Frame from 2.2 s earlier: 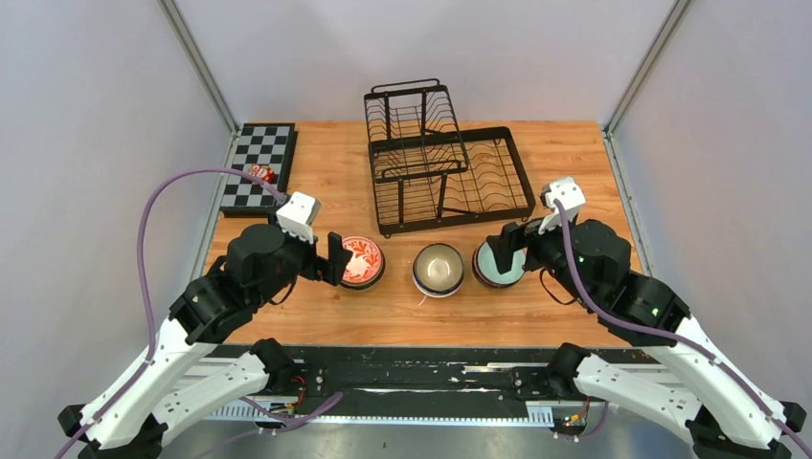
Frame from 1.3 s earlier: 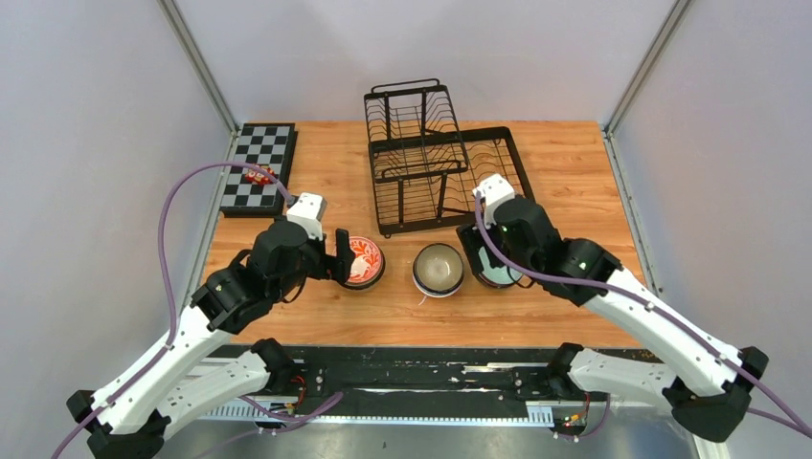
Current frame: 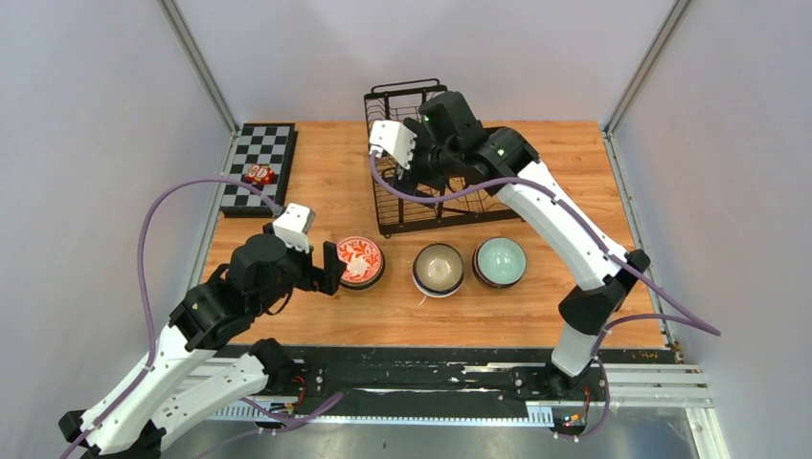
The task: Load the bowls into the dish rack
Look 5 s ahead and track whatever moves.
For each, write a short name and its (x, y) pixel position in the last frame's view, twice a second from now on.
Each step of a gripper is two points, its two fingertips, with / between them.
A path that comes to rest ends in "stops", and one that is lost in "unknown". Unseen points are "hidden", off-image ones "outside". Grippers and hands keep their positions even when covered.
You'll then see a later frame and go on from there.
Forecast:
robot's right gripper: (409, 194)/(418, 154) (411, 191)/(419, 156) (410, 184)/(414, 166) (409, 179)/(410, 174) (403, 170)/(405, 165) (395, 144)/(398, 140) (386, 124)/(390, 121) (396, 110)/(415, 96) (454, 156)/(478, 139) (476, 214)/(499, 202) (466, 226)/(485, 216)

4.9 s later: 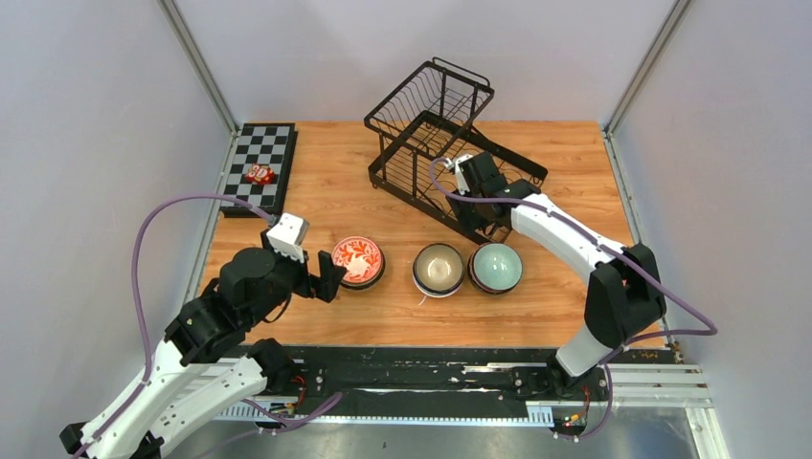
black wire dish rack: (452, 152) (452, 152) (452, 152) (456, 149) (445, 148) (435, 147) stops
robot's right gripper: (466, 226)/(485, 216) (467, 232)/(484, 225) (468, 235)/(470, 234) (452, 229)/(452, 229) (424, 224)/(424, 224) (397, 217)/(398, 216) (397, 192)/(412, 189) (465, 177)/(484, 175) (489, 185)/(513, 183) (486, 184)/(506, 184) (493, 192)/(493, 192)

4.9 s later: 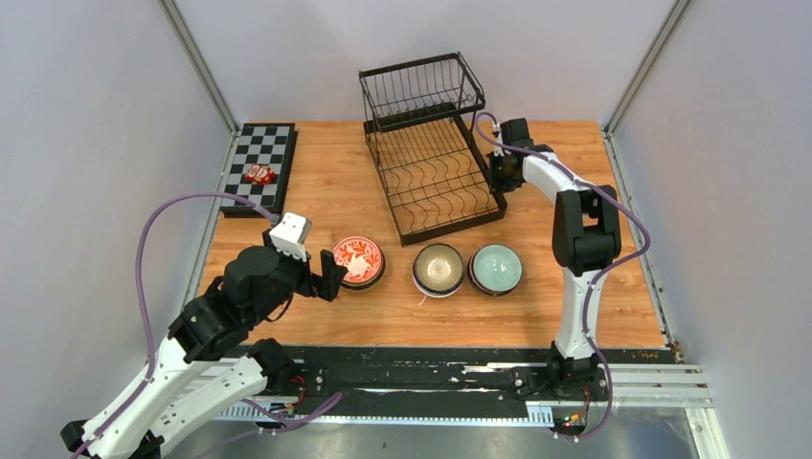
robot's left gripper: (309, 253)/(346, 267) (309, 253)/(346, 266) (309, 252)/(346, 266) (309, 252)/(346, 266) (309, 252)/(347, 266) (316, 255)/(353, 268) (339, 219)/(379, 228) (364, 190)/(397, 192) (369, 195)/(391, 194) (381, 201)/(387, 200) (383, 201)/(384, 201)
robot's right gripper: (492, 192)/(494, 192) (496, 199)/(497, 199) (498, 205)/(499, 205) (488, 201)/(488, 201) (483, 191)/(494, 193) (486, 192)/(507, 194) (491, 206)/(514, 207) (485, 194)/(505, 195) (484, 193)/(499, 194) (486, 195)/(494, 196) (490, 199)/(491, 199)

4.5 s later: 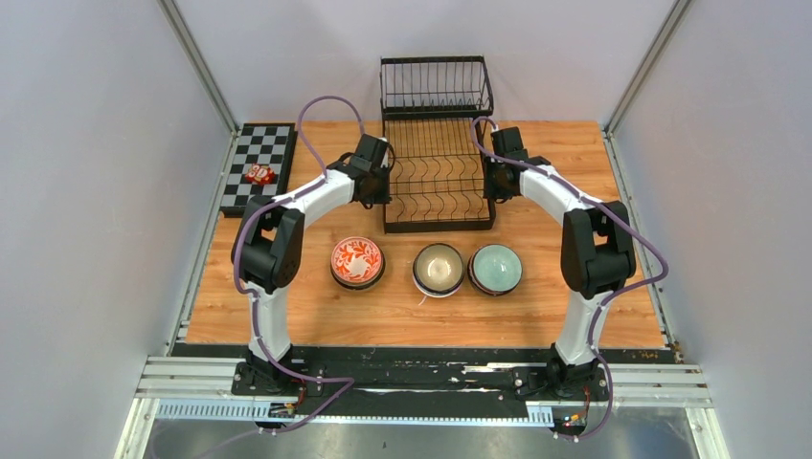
pale green bowl: (496, 268) (496, 268) (496, 268) (496, 268) (496, 268) (496, 268) (495, 266) (492, 264) (489, 257) (482, 245) (439, 246)
robot's left gripper: (382, 200)/(387, 200) (383, 201)/(384, 201) (380, 211)/(382, 211) (366, 205)/(386, 204) (350, 214)/(379, 213) (336, 223)/(369, 228) (331, 241)/(365, 249) (331, 242)/(366, 250) (335, 243)/(369, 252) (339, 231)/(371, 240) (351, 229)/(379, 239)
robot's right gripper: (487, 196)/(494, 196) (490, 200)/(491, 200) (490, 210)/(491, 210) (497, 200)/(513, 201) (513, 227)/(537, 229) (515, 263)/(535, 264) (512, 265)/(522, 266) (516, 264)/(517, 264) (520, 263)/(520, 263) (508, 237)/(509, 237) (462, 234)/(463, 234)

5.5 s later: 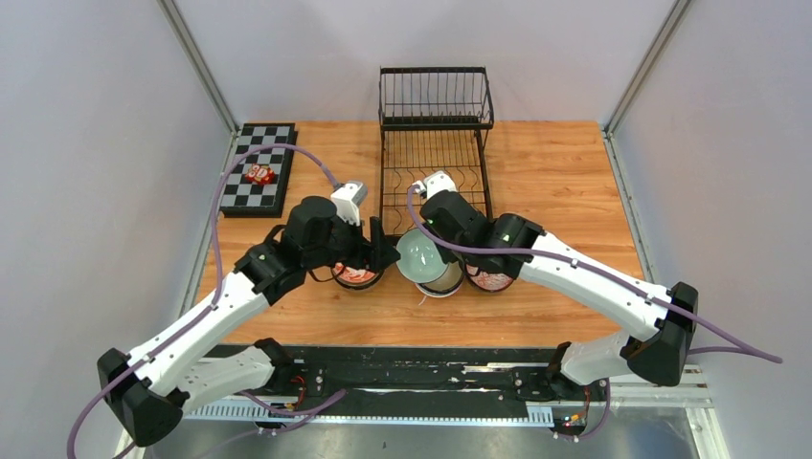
pale green bowl: (421, 255) (417, 256) (415, 256) (413, 256) (412, 253) (409, 249) (407, 246) (406, 244) stops
robot's left gripper: (375, 247)/(399, 254) (389, 253)/(406, 256) (399, 252)/(402, 252) (400, 253)/(401, 253) (399, 249)/(400, 249) (404, 247)/(405, 247) (404, 239)/(404, 239) stops
robot's right gripper: (443, 241)/(444, 240) (438, 241)/(438, 241) (435, 240)/(436, 239) (432, 241)/(437, 239) (425, 258)/(461, 239) (414, 266)/(446, 249) (405, 259)/(433, 242) (401, 256)/(426, 238) (400, 256)/(423, 239) (404, 252)/(422, 239) (405, 250)/(424, 236)

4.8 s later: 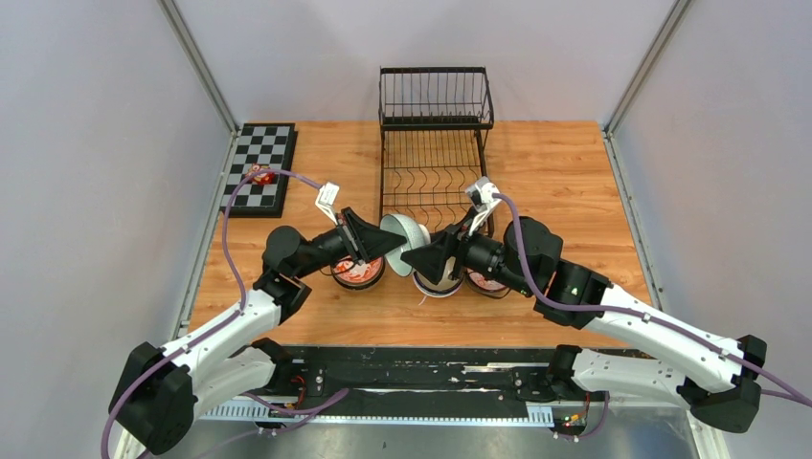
pale green bowl: (405, 243) (416, 235) (427, 213) (447, 189) (456, 183) (463, 178) stops
robot's left gripper: (404, 235)/(405, 236) (396, 232)/(405, 236) (354, 209)/(382, 211) (314, 214)/(351, 222) (309, 236)/(346, 248) stops
robot's right gripper: (403, 253)/(422, 238) (410, 245)/(431, 232) (419, 225)/(445, 212) (436, 197)/(464, 188) (445, 189)/(470, 184) (452, 181)/(476, 177) (458, 181)/(482, 177) (456, 174)/(478, 170) (455, 172)/(477, 168) (454, 172)/(478, 168) (454, 178)/(483, 173)

